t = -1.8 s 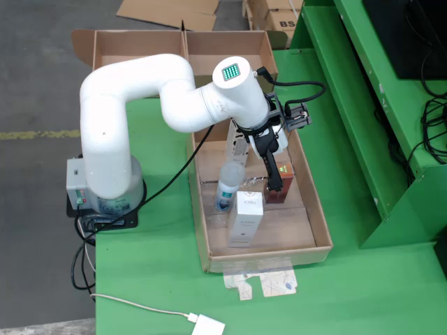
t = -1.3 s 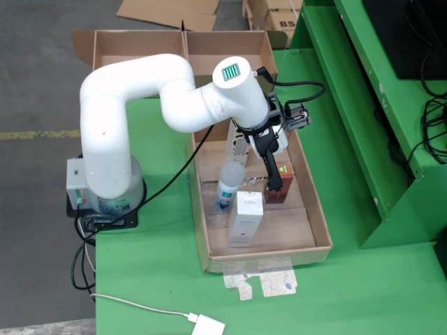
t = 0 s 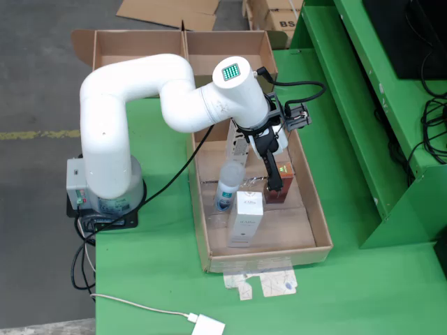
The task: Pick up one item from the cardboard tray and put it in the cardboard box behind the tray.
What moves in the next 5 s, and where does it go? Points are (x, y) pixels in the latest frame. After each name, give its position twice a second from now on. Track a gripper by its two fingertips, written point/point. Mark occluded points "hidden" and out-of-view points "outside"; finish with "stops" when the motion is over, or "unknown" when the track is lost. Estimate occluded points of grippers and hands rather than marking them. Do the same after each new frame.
black two-finger gripper: (276, 189)/(265, 138) (276, 189)/(265, 138) (276, 189)/(265, 138) (276, 189)/(265, 138) (276, 190)/(265, 139) (277, 192)/(267, 141) (270, 188)/(259, 137) (262, 184)/(252, 133) (255, 172)/(246, 122) stops

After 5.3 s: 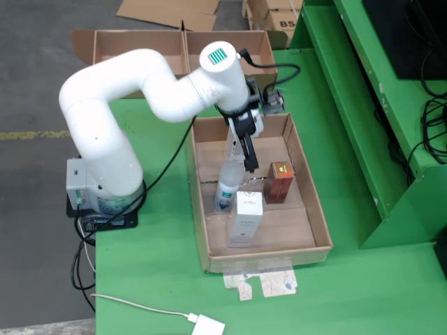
black two-finger gripper: (252, 170)/(244, 121) (252, 185)/(246, 133) (250, 189)/(244, 137) (249, 191)/(244, 140) (247, 194)/(242, 142) (244, 195)/(240, 143) (240, 196)/(237, 144) (237, 195)/(234, 143) (235, 195)/(232, 143) (236, 196)/(233, 143) (238, 197)/(235, 145)

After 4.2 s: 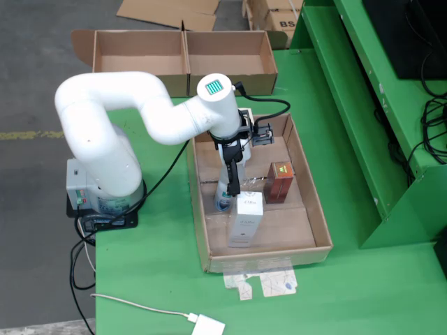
black two-finger gripper: (234, 195)/(231, 142) (237, 196)/(234, 144) (239, 198)/(236, 145) (240, 198)/(237, 146) (242, 196)/(238, 148) (241, 189)/(238, 160) (237, 181)/(237, 173) (237, 181)/(237, 173) (237, 181)/(237, 174) (237, 181)/(237, 174) (238, 184)/(237, 170)

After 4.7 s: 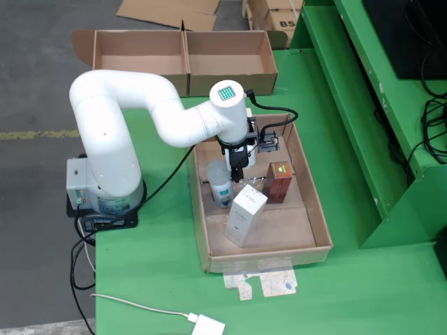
black two-finger gripper: (237, 181)/(237, 174) (238, 186)/(236, 167) (238, 192)/(236, 160) (238, 198)/(236, 150) (238, 200)/(235, 147) (238, 200)/(235, 147) (238, 200)/(235, 147) (238, 199)/(236, 149) (238, 195)/(236, 156) (239, 192)/(237, 159) (241, 189)/(237, 163)

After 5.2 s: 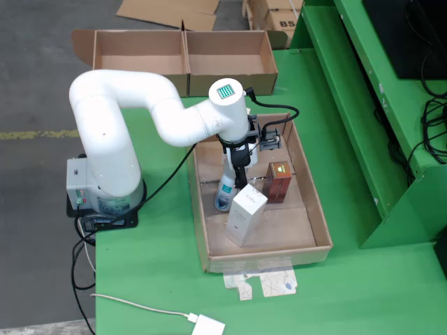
white bottle with teal label: (228, 184) (229, 177) (230, 170) (231, 154) (228, 149) (228, 142) (229, 131) (217, 123) (205, 104) (200, 76) (194, 47)
black two-finger gripper: (241, 188)/(237, 165) (240, 181)/(236, 158) (240, 174)/(235, 151) (239, 158)/(233, 136) (237, 151)/(231, 130) (237, 143)/(230, 122) (240, 129)/(231, 109) (230, 121)/(220, 101) (220, 101)/(206, 84) (215, 73)/(198, 58) (210, 44)/(189, 31)

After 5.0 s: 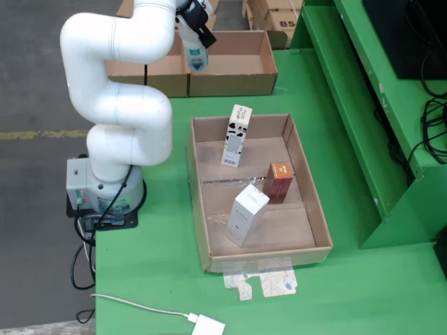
white bottle with teal label: (194, 47) hidden hidden hidden hidden hidden (147, 5) (150, 12) (154, 19) (157, 25) (161, 29)
black two-finger gripper: (210, 44)/(189, 31) outside outside outside outside outside outside outside outside (166, 10)/(144, 5) (170, 14)/(149, 8)

